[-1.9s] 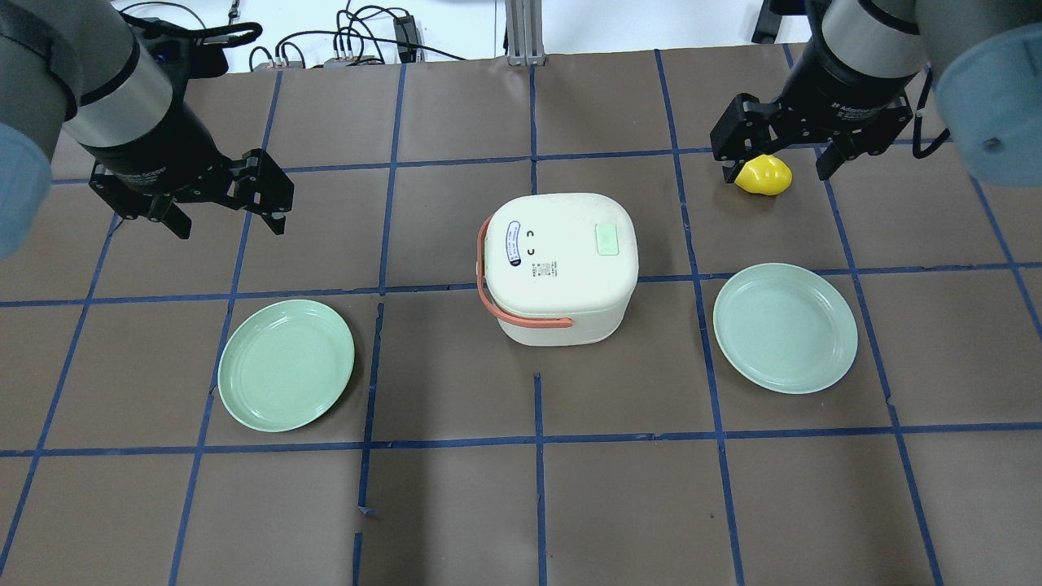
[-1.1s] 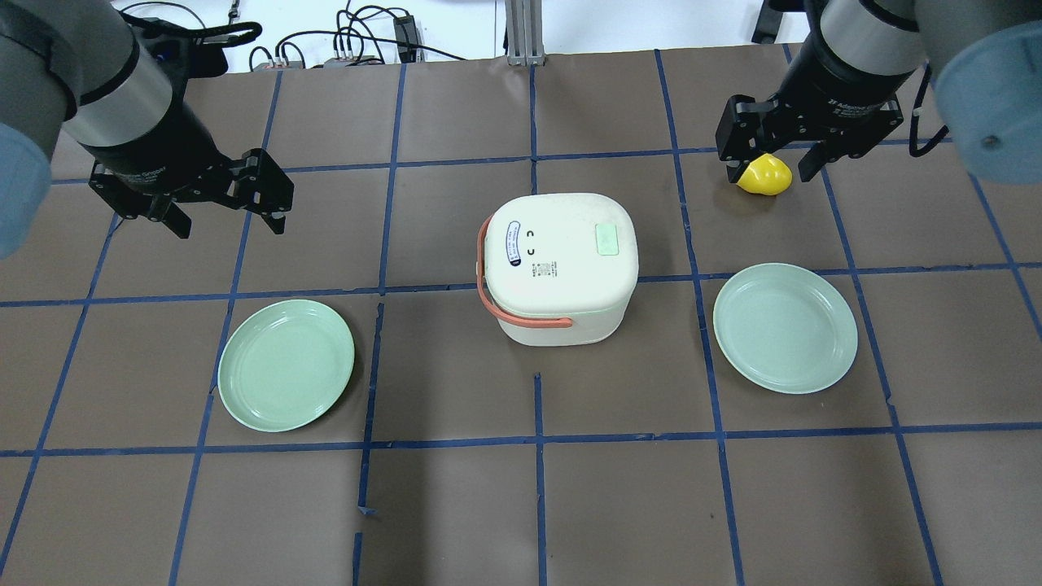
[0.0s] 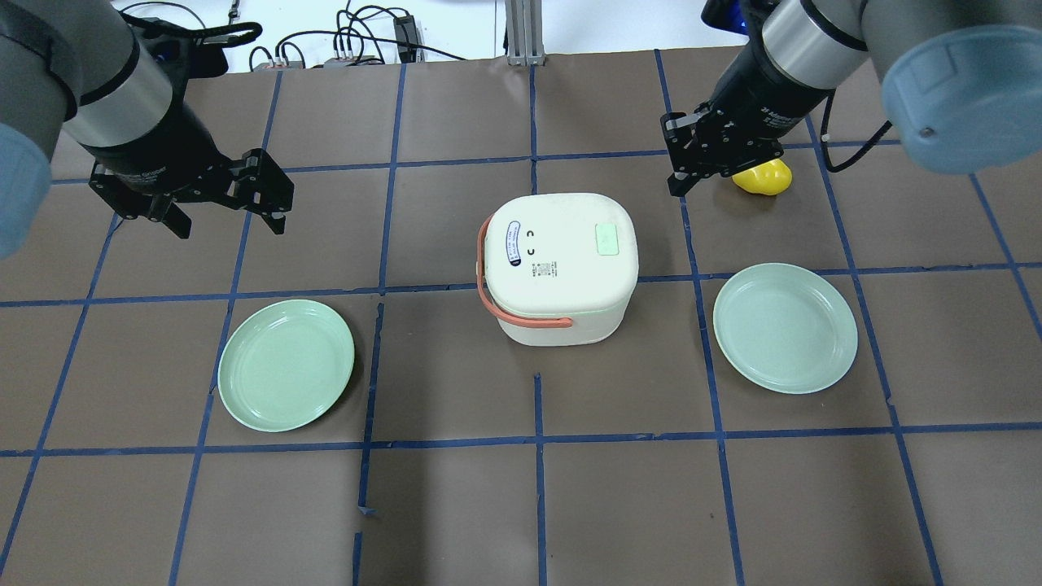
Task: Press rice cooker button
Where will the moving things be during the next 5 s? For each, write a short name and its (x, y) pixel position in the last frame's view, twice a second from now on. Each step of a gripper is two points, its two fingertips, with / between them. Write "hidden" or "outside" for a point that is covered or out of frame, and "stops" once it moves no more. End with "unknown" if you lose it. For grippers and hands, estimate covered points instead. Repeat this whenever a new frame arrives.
robot's right gripper: (675, 189)/(675, 189) (654, 197)/(655, 197) (629, 211)/(629, 211) (622, 219)/(622, 219) (613, 219)/(613, 219) (606, 218)/(606, 218) (605, 223)/(605, 223) (605, 229)/(605, 229) stops

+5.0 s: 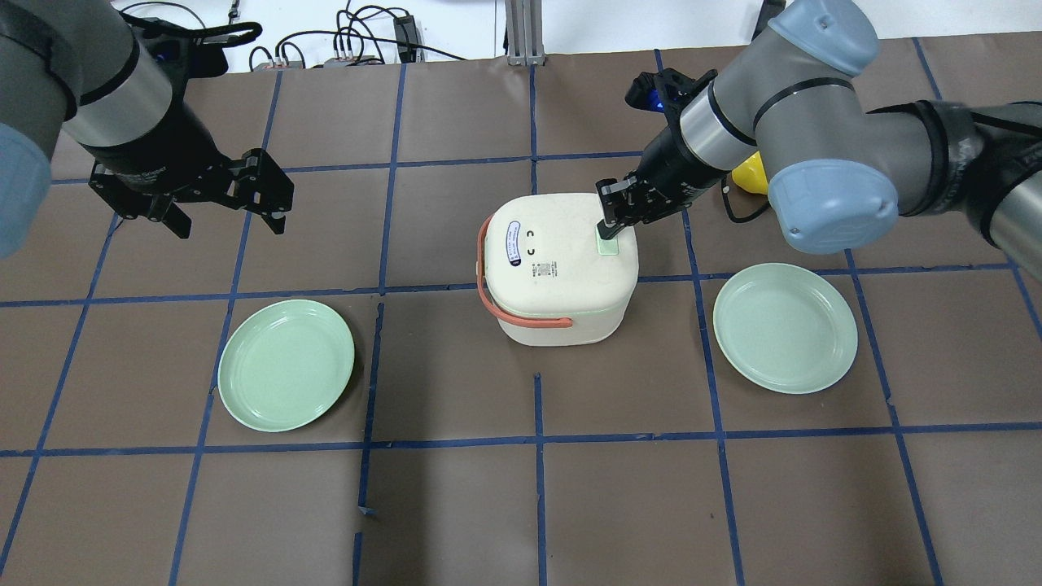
white rice cooker lid: (560, 254) (560, 254) (556, 247) (546, 225) (496, 213) stops
robot's right gripper: (604, 231)/(604, 231) (605, 234)/(605, 234) (605, 230)/(610, 230) (618, 209)/(664, 207) (662, 155)/(739, 159) (721, 132)/(807, 139) (744, 149)/(833, 154) (744, 167)/(830, 172) (719, 145)/(801, 154) (696, 147)/(777, 154) (695, 159)/(776, 165)

